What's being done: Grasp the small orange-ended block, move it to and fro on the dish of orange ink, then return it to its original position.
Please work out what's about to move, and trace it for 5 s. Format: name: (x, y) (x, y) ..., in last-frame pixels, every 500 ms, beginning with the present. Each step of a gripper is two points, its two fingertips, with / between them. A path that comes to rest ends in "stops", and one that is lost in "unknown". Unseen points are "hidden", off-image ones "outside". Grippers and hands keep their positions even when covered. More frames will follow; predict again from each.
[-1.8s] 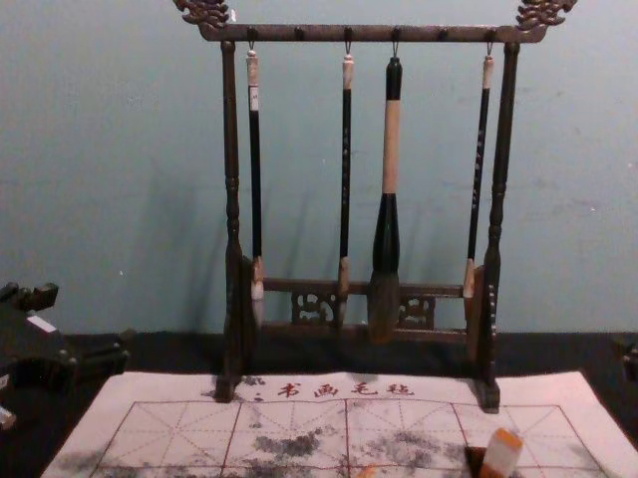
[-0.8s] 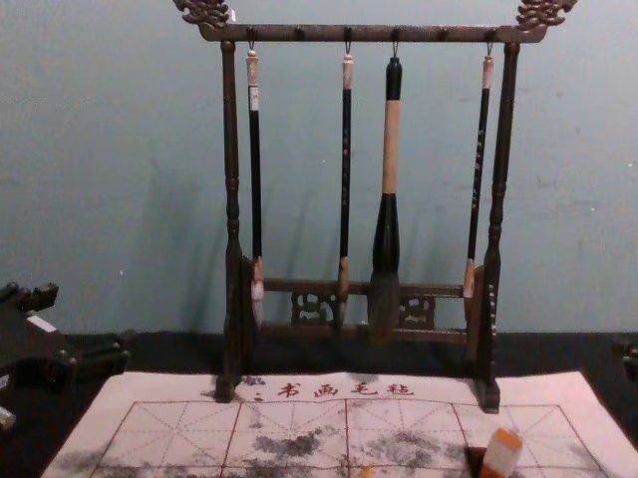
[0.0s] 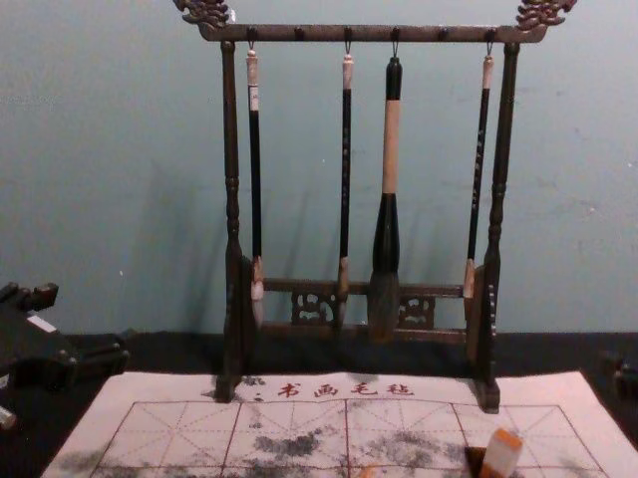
small orange-ended block: (496, 470) (496, 470) (496, 470) (496, 470) (496, 470) (496, 470) (496, 471) (495, 471) (492, 430) (487, 360) (406, 371)
robot's right gripper: (608, 358)/outside (571, 464)/(627, 405) outside/(559, 429) outside/(528, 417) outside/(529, 418) (477, 473)/(521, 423) (493, 458)/(512, 437) (502, 452)/(510, 443) (506, 403)/(514, 396) (514, 324)/(522, 319) (417, 330)/(424, 323)

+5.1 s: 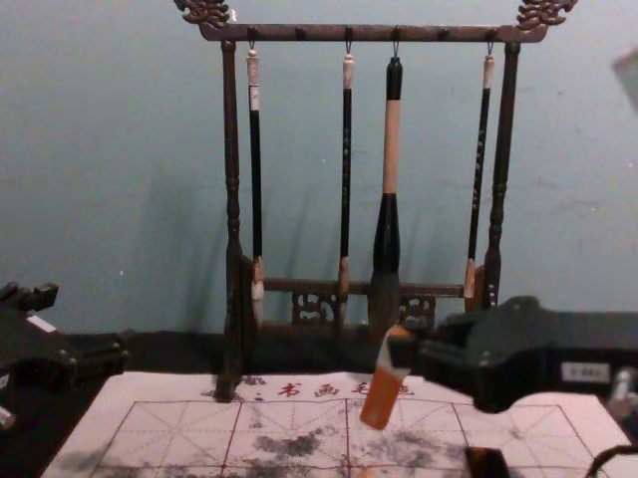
small orange-ended block: (386, 377) (362, 433) (358, 460) (365, 463) (371, 466) (374, 471) (375, 476) (350, 476) (330, 476) (341, 461) (369, 462)
robot's right gripper: (399, 344)/(405, 336) (367, 403)/(374, 395) (359, 431)/(365, 423) (359, 442)/(365, 433) (371, 434)/(377, 425) (383, 443)/(389, 434) (383, 458)/(389, 449) (352, 467)/(358, 457) (332, 451)/(339, 443) (342, 429)/(349, 422) (372, 430)/(380, 423)

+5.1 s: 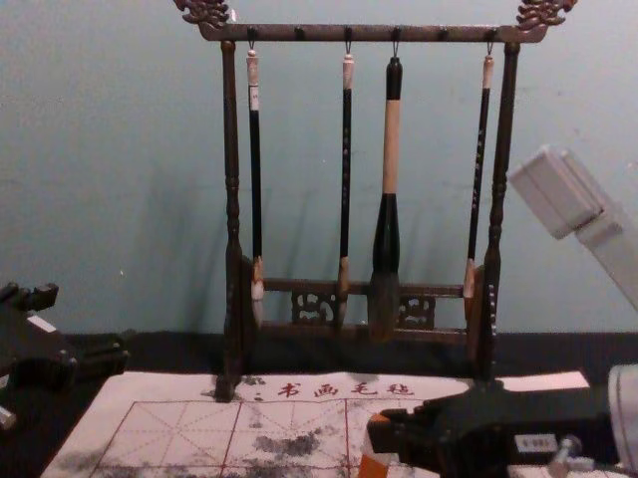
small orange-ended block: (375, 463) (374, 472) (371, 475) (365, 468) (359, 461) (357, 460) (364, 468) (370, 476) (353, 476) (340, 475) (338, 467)
robot's right gripper: (378, 431)/(385, 424) (389, 449)/(396, 442) (365, 465)/(373, 457) (334, 452)/(342, 445) (339, 433)/(347, 427) (369, 421)/(377, 415) (385, 436)/(392, 429) (380, 451)/(387, 444) (359, 465)/(367, 457) (336, 452)/(344, 445) (343, 434)/(351, 427)

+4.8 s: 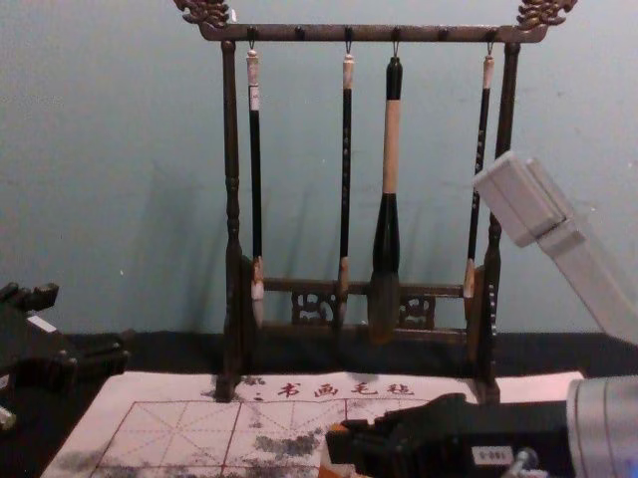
small orange-ended block: (333, 473) (345, 459) (356, 445) (369, 414) (437, 353) (512, 394) (519, 420) (510, 416) (507, 425) (506, 430) (503, 434)
robot's right gripper: (338, 441)/(346, 435) (354, 426)/(362, 420) (370, 422)/(378, 416) (377, 383)/(384, 377) (447, 301)/(454, 297) (535, 357)/(543, 353) (533, 380)/(541, 376) (522, 378)/(531, 375) (516, 386)/(524, 383) (517, 392)/(526, 389) (516, 395)/(525, 392)

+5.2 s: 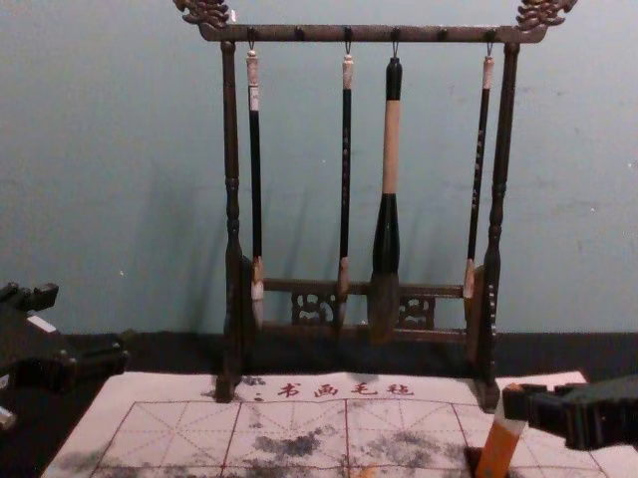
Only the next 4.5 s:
small orange-ended block: (501, 436) (501, 445) (500, 454) (496, 460) (492, 466) stops
robot's right gripper: (514, 399)/(523, 395) (507, 413)/(517, 409) (508, 421)/(517, 418) (508, 423)/(517, 420) (491, 426)/(525, 414) (475, 432)/(540, 410) (475, 402)/(544, 380) (543, 353)/(623, 328) (555, 390)/(636, 358) (555, 386)/(635, 356)

